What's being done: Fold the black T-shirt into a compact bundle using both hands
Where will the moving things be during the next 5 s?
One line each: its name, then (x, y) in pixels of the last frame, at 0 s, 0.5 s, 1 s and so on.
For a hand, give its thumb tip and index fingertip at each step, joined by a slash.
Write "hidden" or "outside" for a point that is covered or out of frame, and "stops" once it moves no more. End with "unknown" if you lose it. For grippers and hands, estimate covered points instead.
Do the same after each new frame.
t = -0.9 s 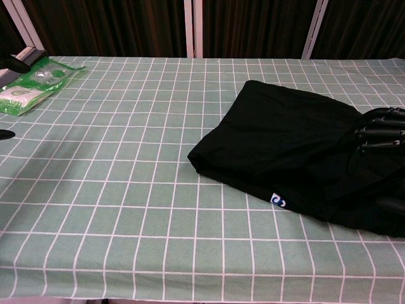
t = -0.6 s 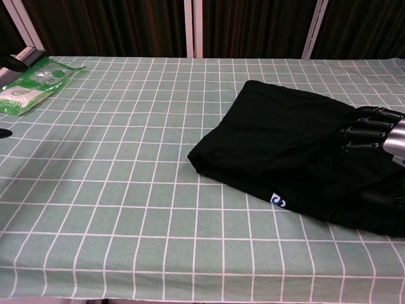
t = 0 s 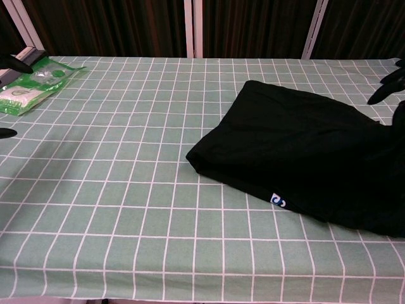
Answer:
black T-shirt: (313, 158) (315, 158) (313, 158) (313, 158) (313, 158) (333, 150) (326, 157) (323, 160) (327, 159) stops
left robot hand: (16, 133)/(32, 72) (23, 139)/(42, 79) (20, 129)/(37, 68) (13, 132)/(29, 71) (9, 132)/(25, 70) (14, 133)/(31, 72) (12, 133)/(29, 71) (7, 128)/(23, 66) (5, 138)/(22, 79) (3, 131)/(20, 70) (8, 137)/(25, 76)
right robot hand: (397, 127)/(369, 103) (400, 143)/(375, 122) outside (404, 149)/(387, 118) (394, 146)/(368, 117) outside outside (388, 121)/(352, 106) (364, 174)/(340, 158) (391, 147)/(368, 123) (393, 161)/(373, 143)

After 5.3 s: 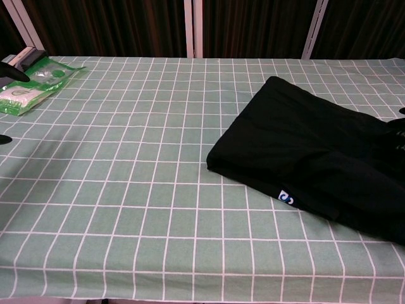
black T-shirt: (327, 160) (327, 159) (339, 152) (318, 149) (297, 149) (295, 148) (294, 148) (293, 148) stops
left robot hand: (11, 140)/(28, 80) (14, 134)/(31, 75) (12, 131)/(30, 72) (11, 138)/(30, 80) (6, 144)/(25, 86) (0, 140)/(16, 82) (1, 138)/(16, 79) (3, 143)/(19, 83) (0, 139)/(6, 81) (0, 144)/(8, 87) outside
right robot hand: (394, 170)/(375, 156) (394, 168)/(378, 154) outside (321, 98)/(307, 91) (265, 114)/(242, 105) (278, 101)/(237, 78) (305, 107)/(258, 85) (311, 155)/(251, 155) (336, 109)/(284, 101) (302, 109)/(281, 92) (327, 72)/(313, 53)

